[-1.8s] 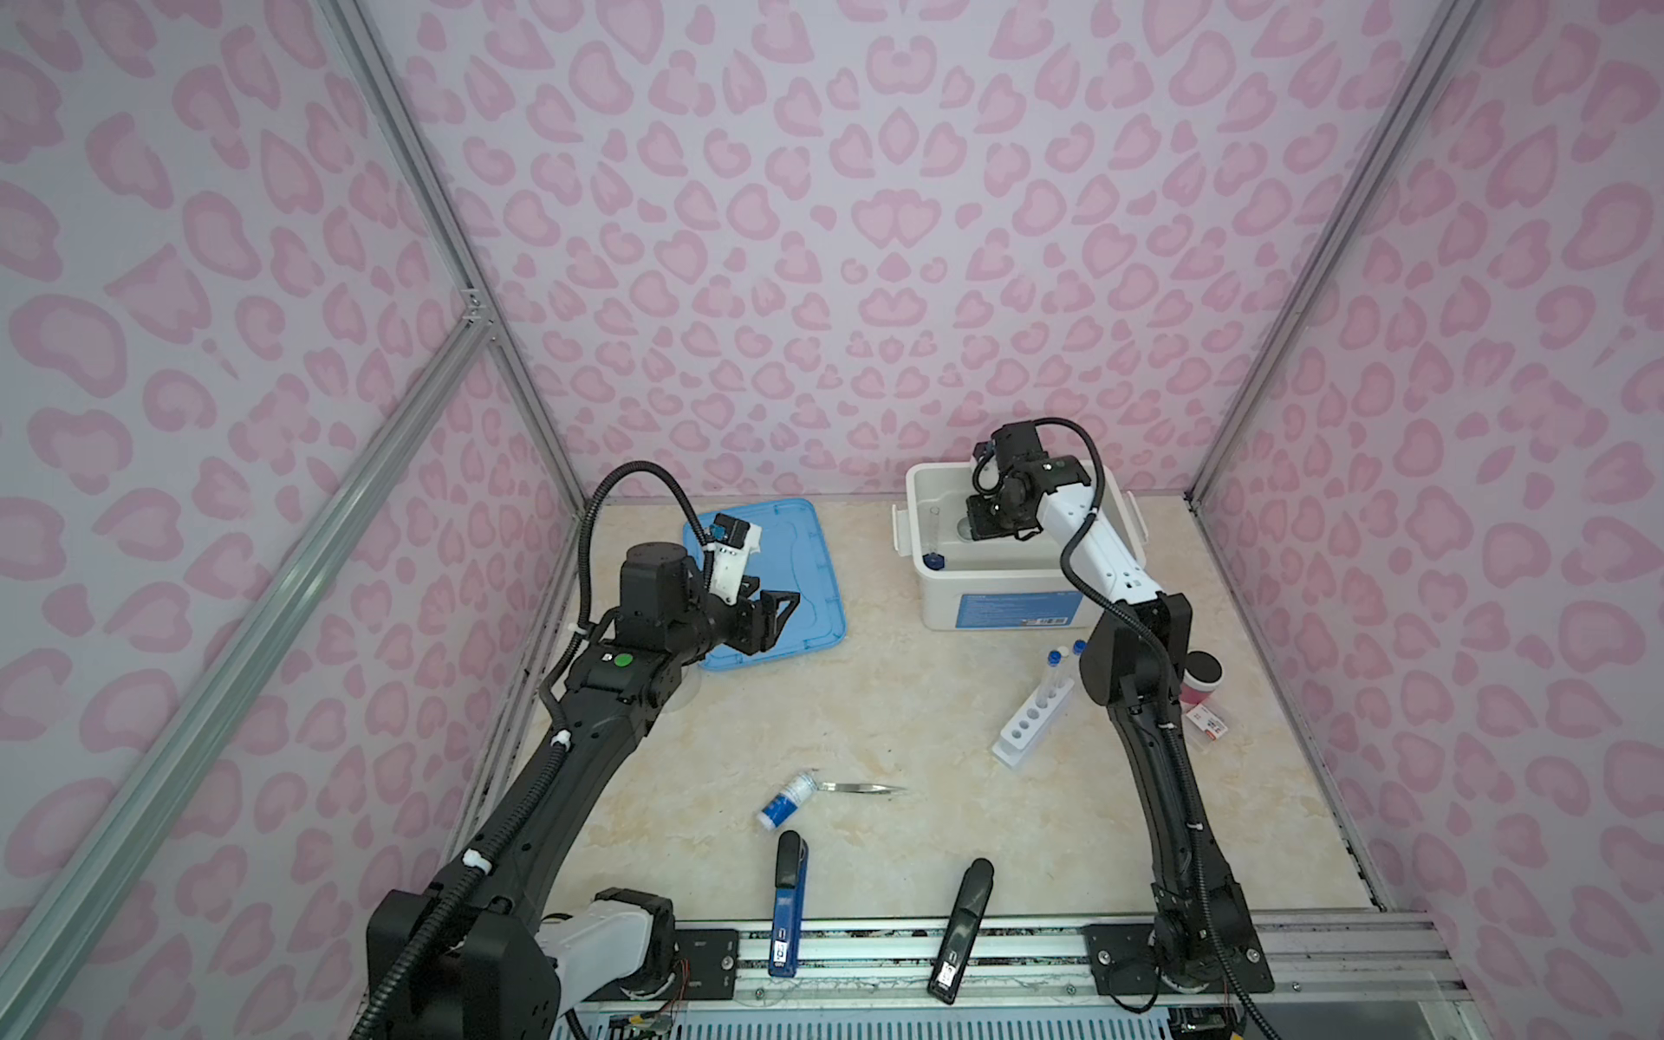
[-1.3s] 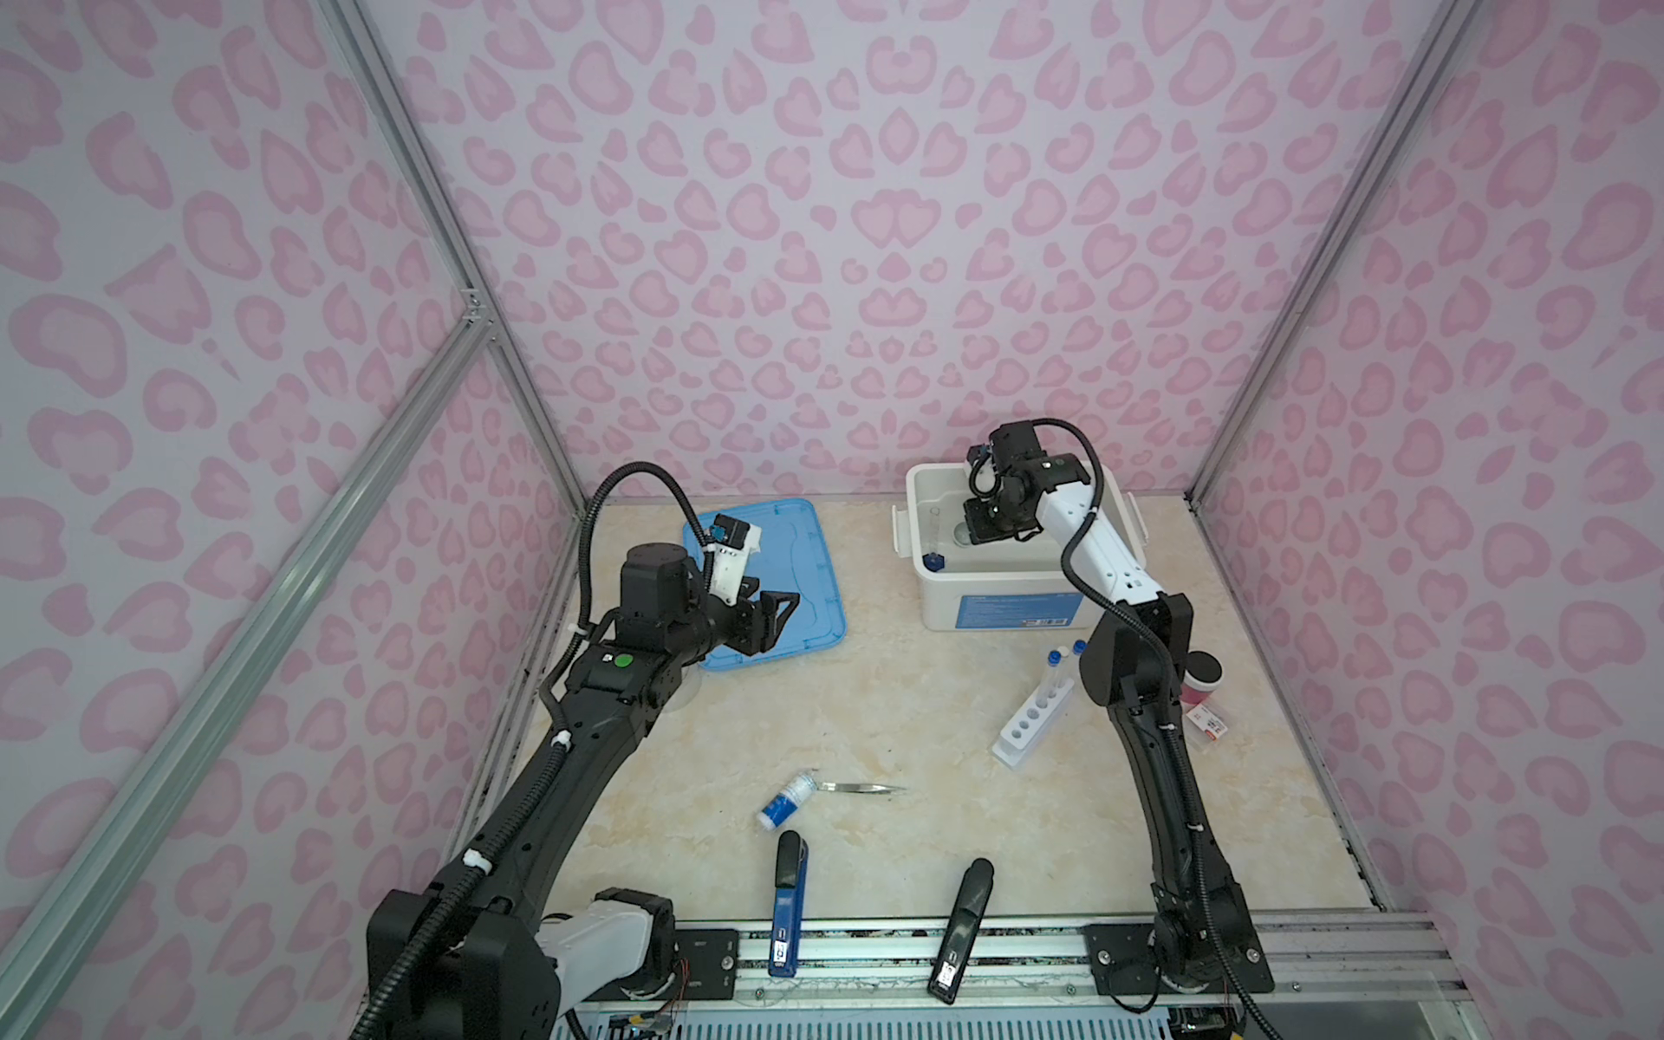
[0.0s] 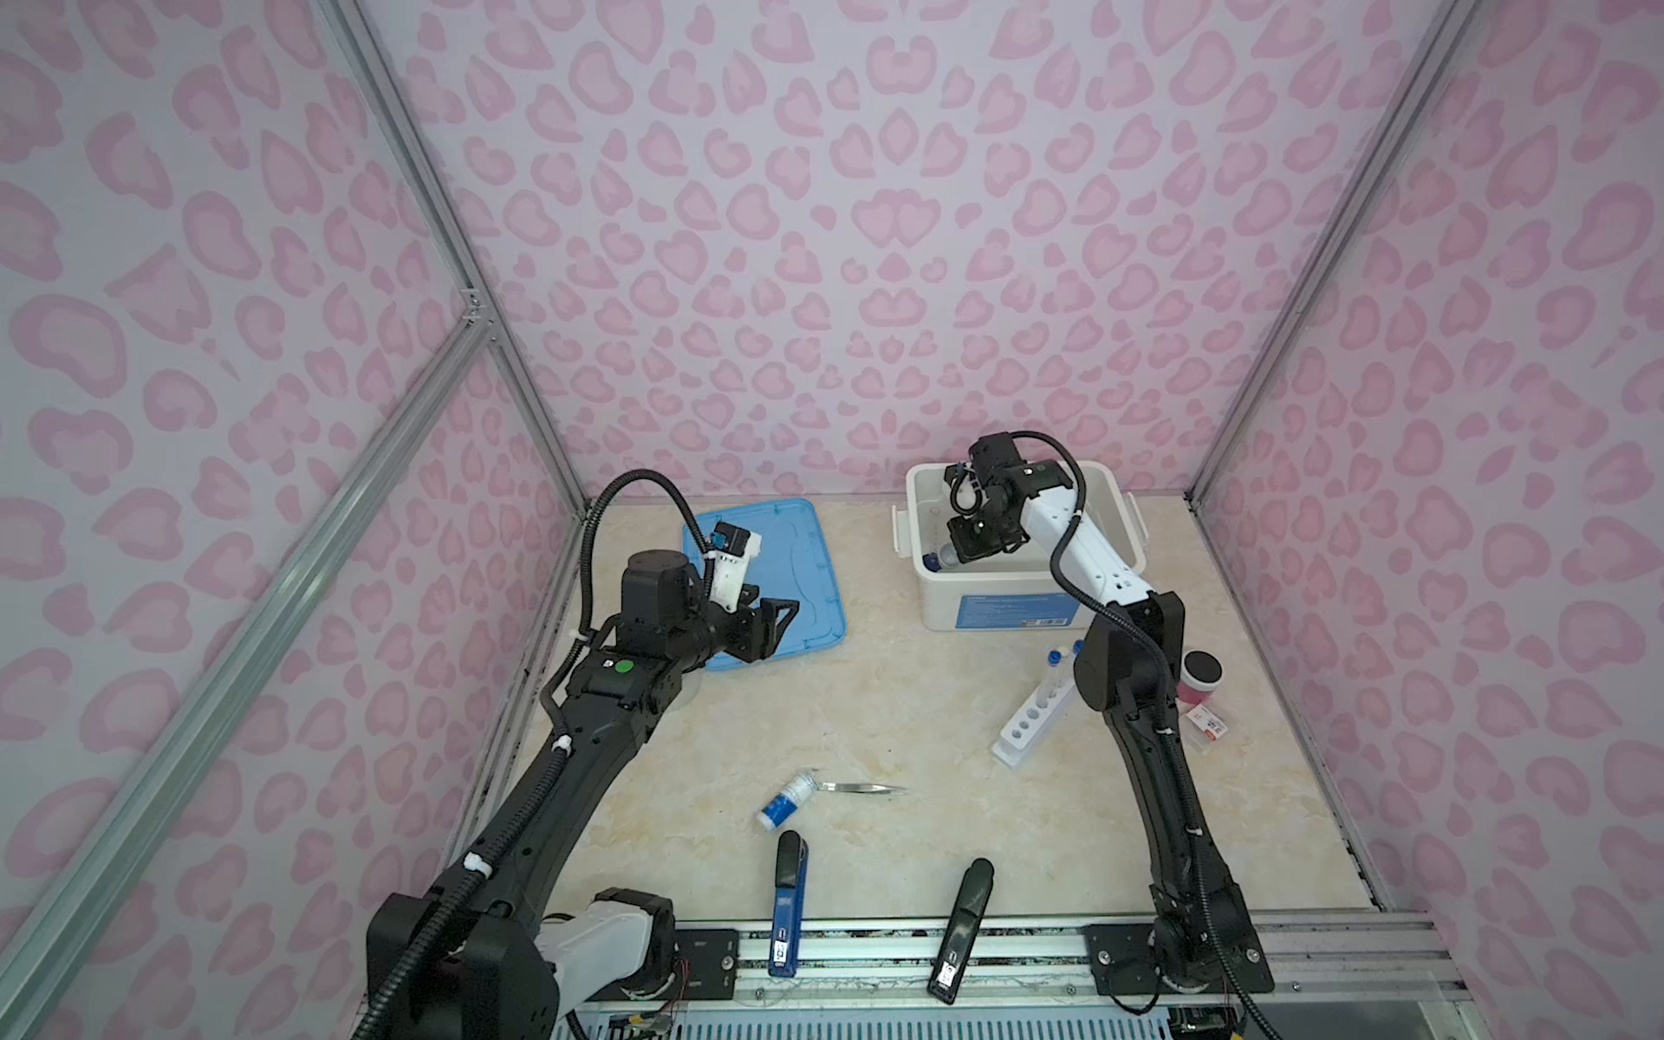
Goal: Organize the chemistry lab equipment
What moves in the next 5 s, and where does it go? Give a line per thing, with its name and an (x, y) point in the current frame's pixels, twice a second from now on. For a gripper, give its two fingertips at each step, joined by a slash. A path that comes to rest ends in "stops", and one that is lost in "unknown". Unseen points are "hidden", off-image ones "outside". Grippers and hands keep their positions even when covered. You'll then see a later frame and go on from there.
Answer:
robot's left gripper: (759, 591)/(796, 605) (759, 594)/(796, 608) (758, 594)/(796, 609) (758, 595)/(795, 610) (756, 593)/(794, 609) (759, 592)/(796, 609) (749, 602)/(787, 619) (686, 620)/(727, 624) (676, 633)/(716, 632) stops
robot's right gripper: (960, 552)/(961, 551) (954, 559)/(955, 559) (953, 565)/(954, 565) (951, 565)/(957, 563) (959, 543)/(969, 540) (979, 519)/(991, 515) (939, 563)/(958, 551) (854, 660)/(870, 636) (836, 752)/(839, 716) (821, 789)/(816, 752) (805, 798)/(799, 761)

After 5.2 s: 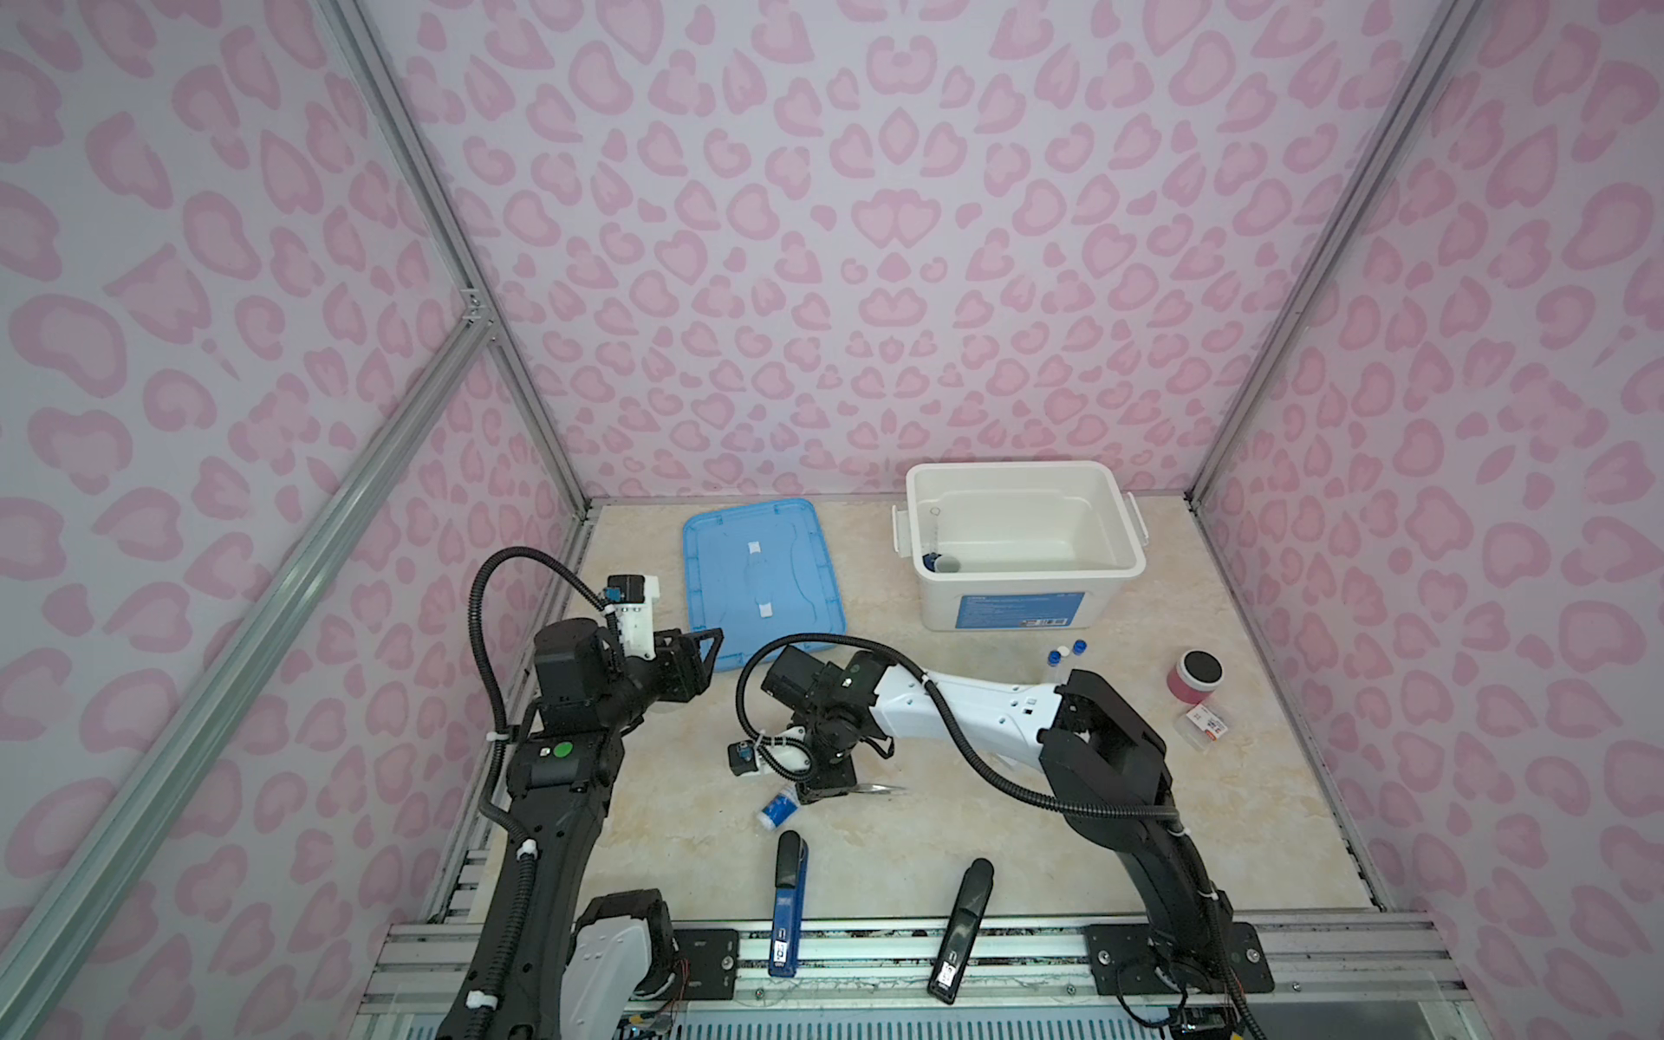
white bottle with blue label: (785, 801) (785, 801) (782, 801) (775, 796) (777, 772) (793, 686) (852, 584) (931, 502) (968, 491) hidden hidden
robot's left gripper: (681, 633)/(719, 633) (683, 634)/(721, 634) (684, 634)/(722, 635) (684, 634)/(722, 635) (684, 634)/(722, 635) (680, 627)/(718, 627) (697, 609)/(735, 614) stops
robot's right gripper: (805, 802)/(798, 764) (800, 807)/(793, 770) (800, 813)/(793, 779) (794, 801)/(791, 778) (794, 778)/(793, 761) (805, 700)/(808, 683) (853, 598)/(863, 583) (930, 512)/(947, 505) (965, 509)/(982, 508) (974, 525)/(990, 526) (973, 549)/(989, 550)

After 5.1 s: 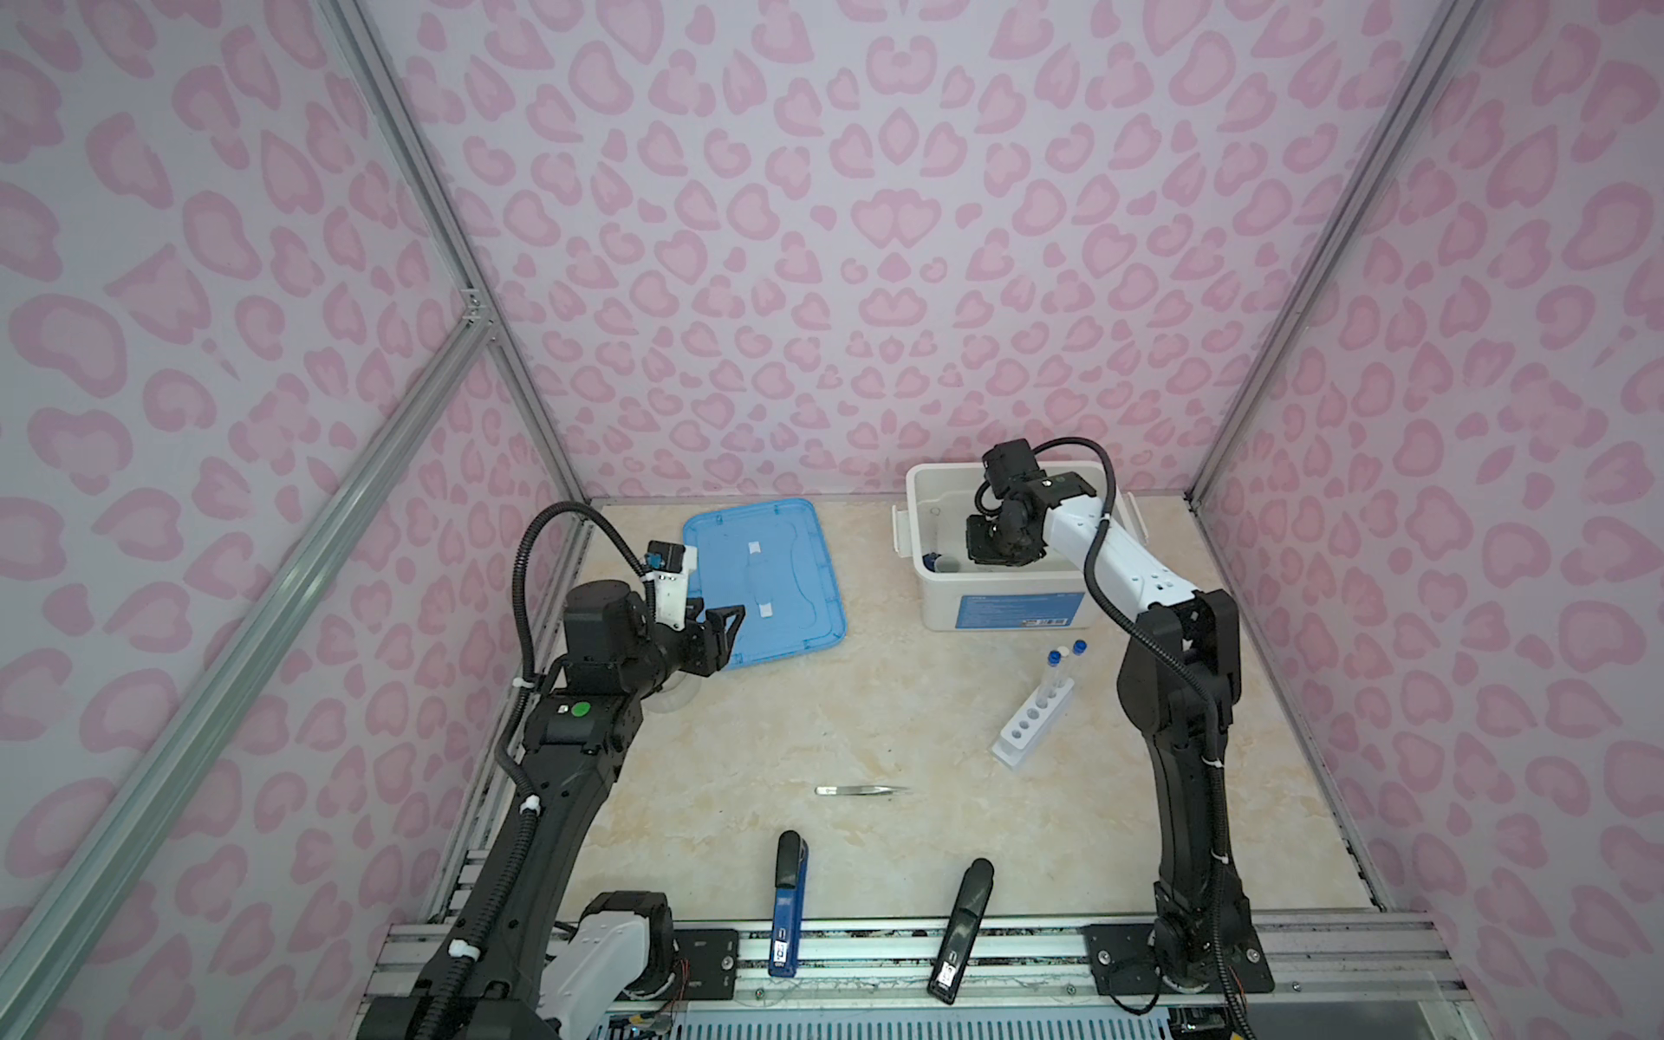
robot's right gripper: (975, 554)/(991, 554) (973, 563)/(989, 563) (970, 569)/(985, 570) (967, 570)/(986, 571) (967, 564)/(988, 565) (974, 548)/(995, 548) (995, 519)/(1018, 517) (951, 576)/(971, 561) (908, 711)/(921, 688) (895, 783)/(906, 760) (882, 796)/(892, 774)

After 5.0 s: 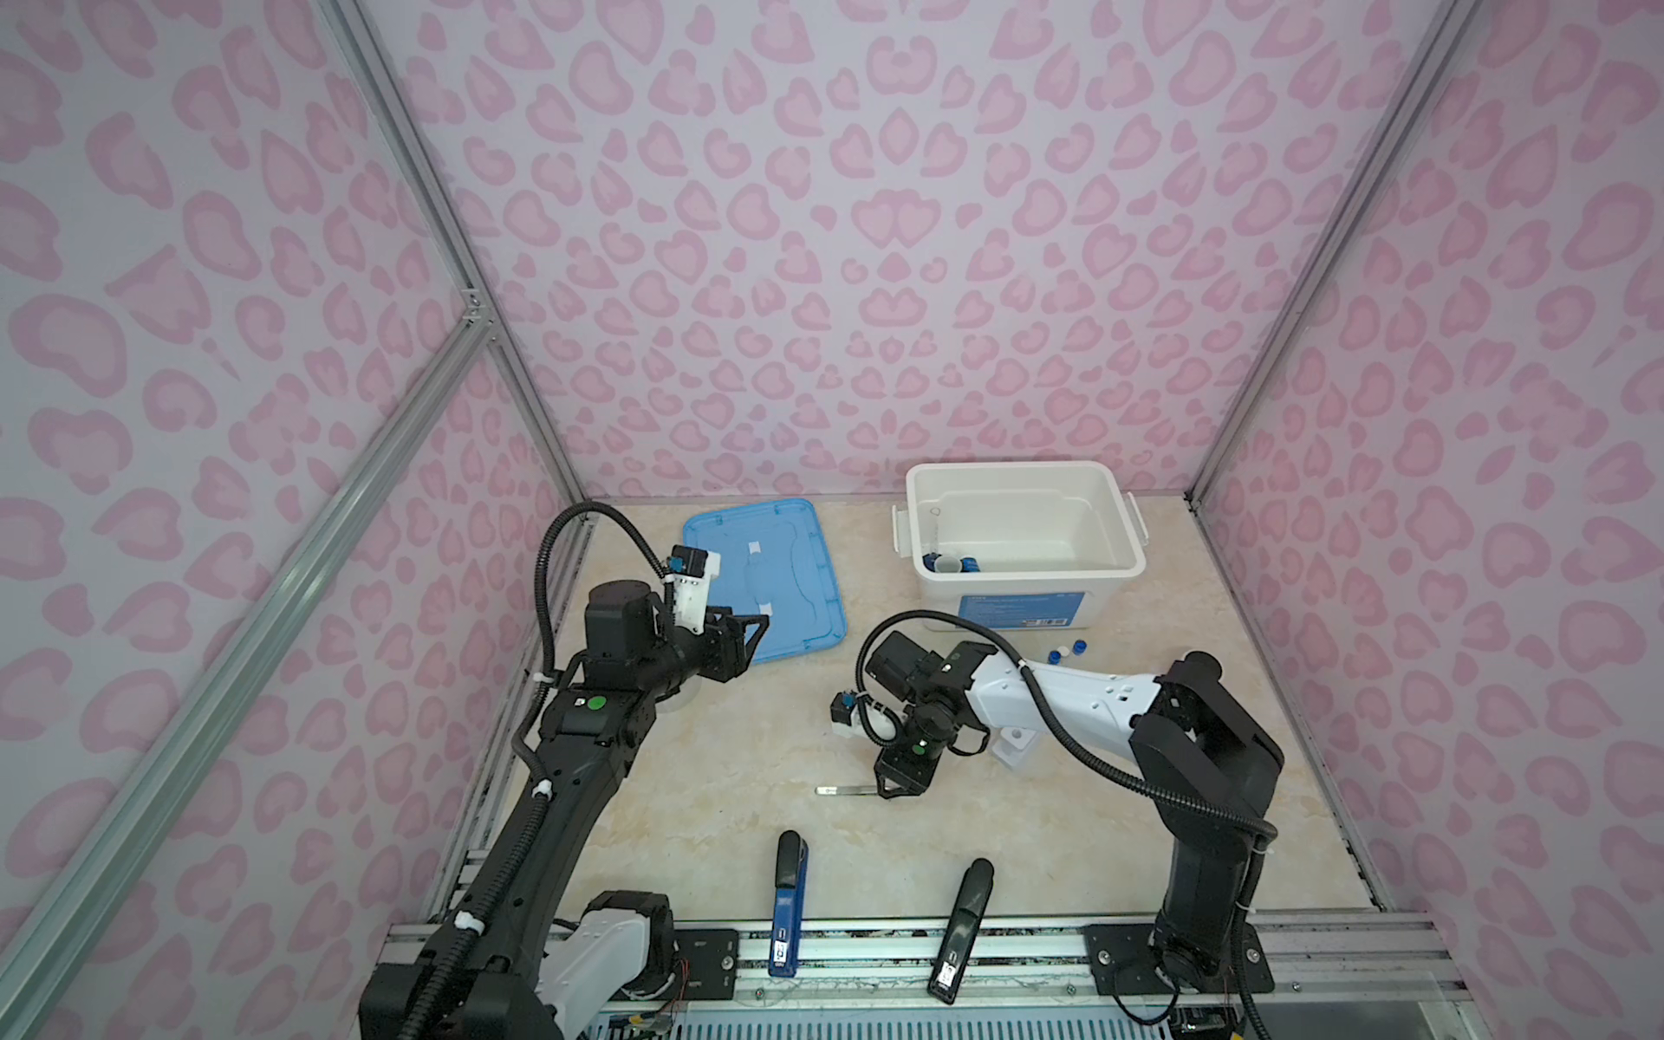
metal tweezers: (861, 788) (861, 788) (861, 790) (863, 783) (869, 756) (877, 717) (900, 658) (937, 608) (972, 549) (1001, 509) (1015, 501)
robot's right gripper: (883, 795)/(893, 773) (877, 800)/(885, 780) (875, 802)/(880, 788) (878, 793)/(880, 788) (886, 772)/(887, 770) (888, 727)/(890, 725) (905, 672)/(906, 670) (938, 613)/(940, 611) (987, 554)/(989, 552) (1004, 522)/(1006, 521) (1025, 520)/(1027, 520)

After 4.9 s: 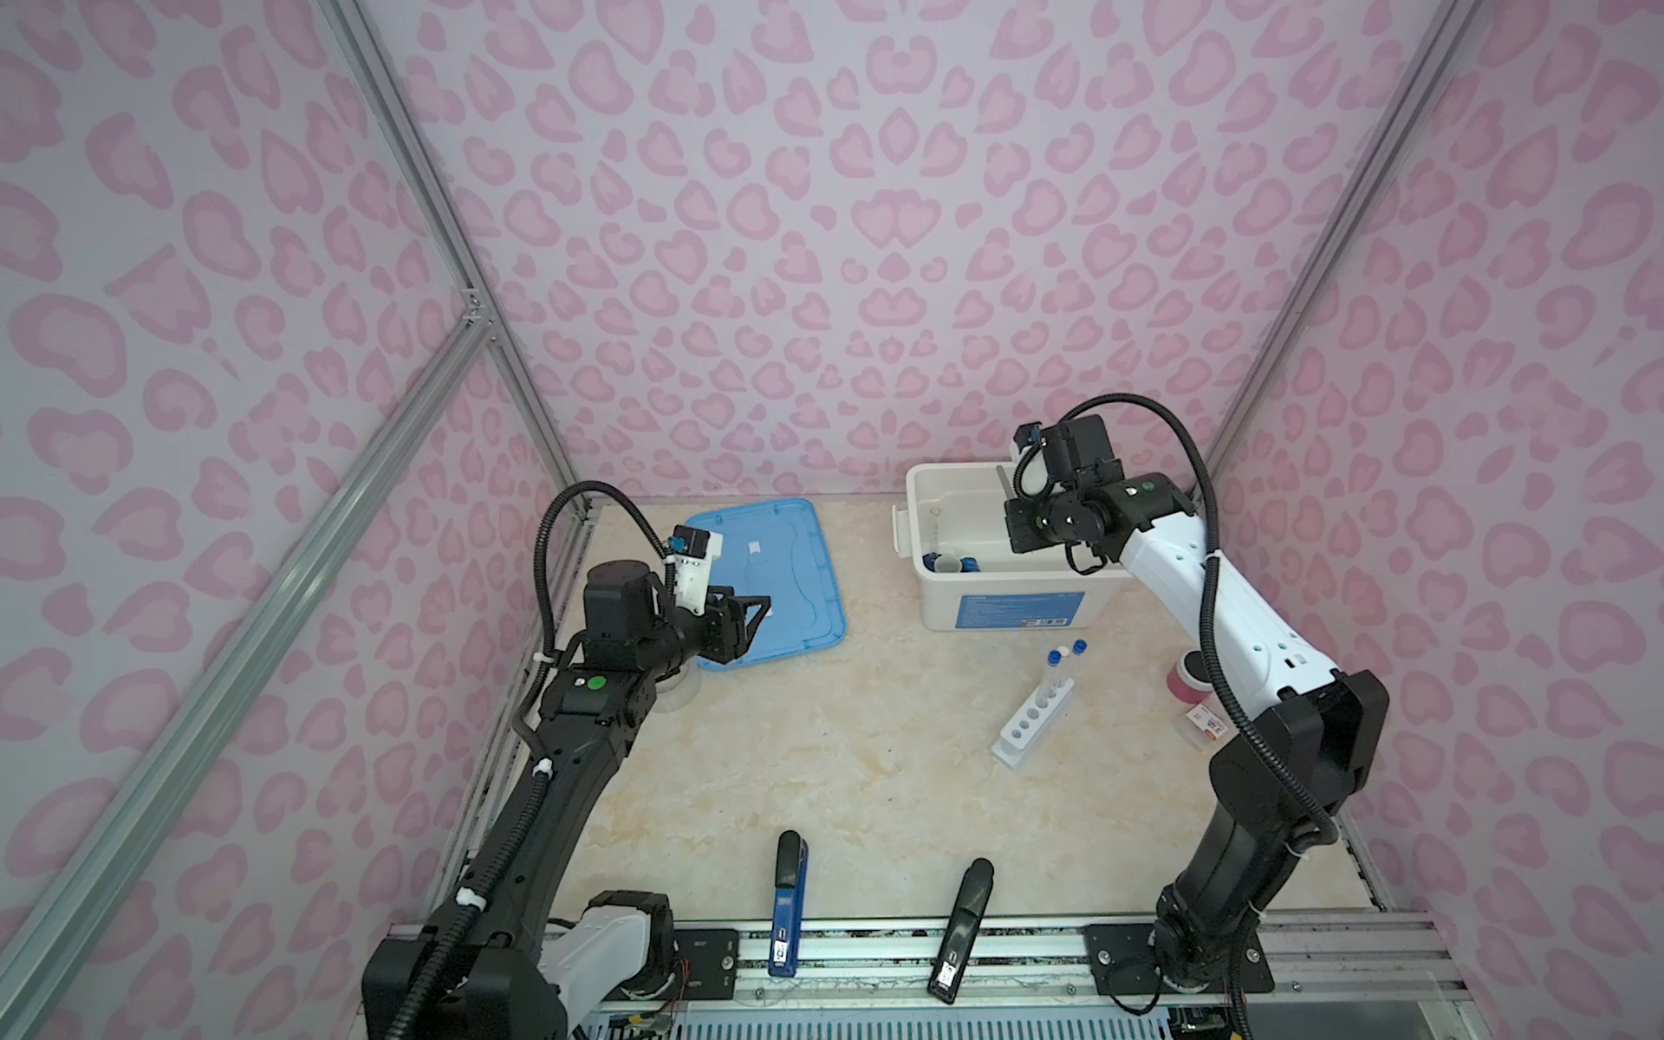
metal tweezers: (1011, 499) (1022, 505) (1024, 510) (1032, 530) (1038, 540) (1040, 546) hidden hidden hidden hidden (1027, 556)
robot's right gripper: (1020, 521)/(1023, 520) (1029, 525)/(1032, 524) (1026, 520)/(1029, 519) (1027, 531)/(1030, 531) (1042, 541)/(1045, 541) (1042, 550)/(1045, 550) (1040, 556)/(1043, 556) (1037, 565)/(1040, 565) (1034, 572)/(1040, 572) (1032, 572)/(1042, 573) (1038, 540)/(1058, 540)

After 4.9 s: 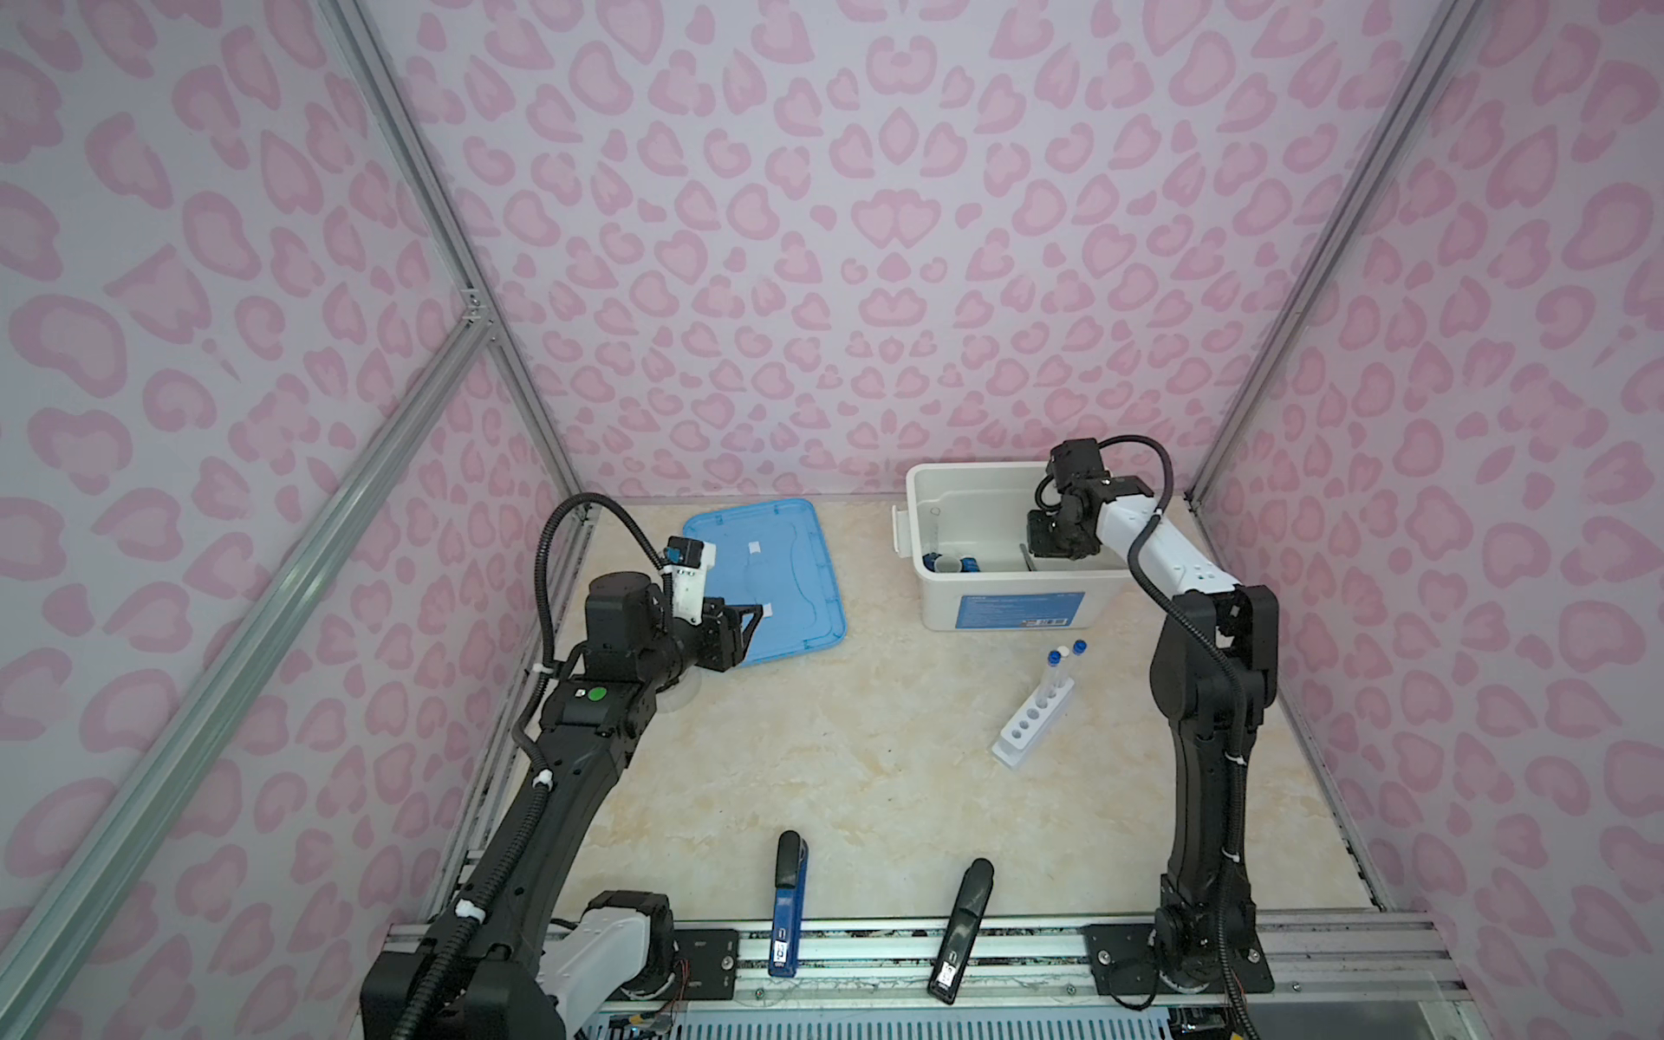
blue plastic lid: (762, 580) (762, 580) (762, 580) (762, 580) (762, 580) (762, 580) (762, 580) (763, 581) (766, 582) (763, 566) (755, 531)
robot's left gripper: (724, 602)/(760, 609) (712, 598)/(747, 597) (688, 575)/(721, 569) (668, 586)/(701, 579) (662, 598)/(694, 592) (668, 615)/(697, 610) (675, 615)/(695, 611) (690, 610)/(697, 608) (694, 608)/(696, 608) (689, 582)/(691, 582) (675, 546)/(677, 546)

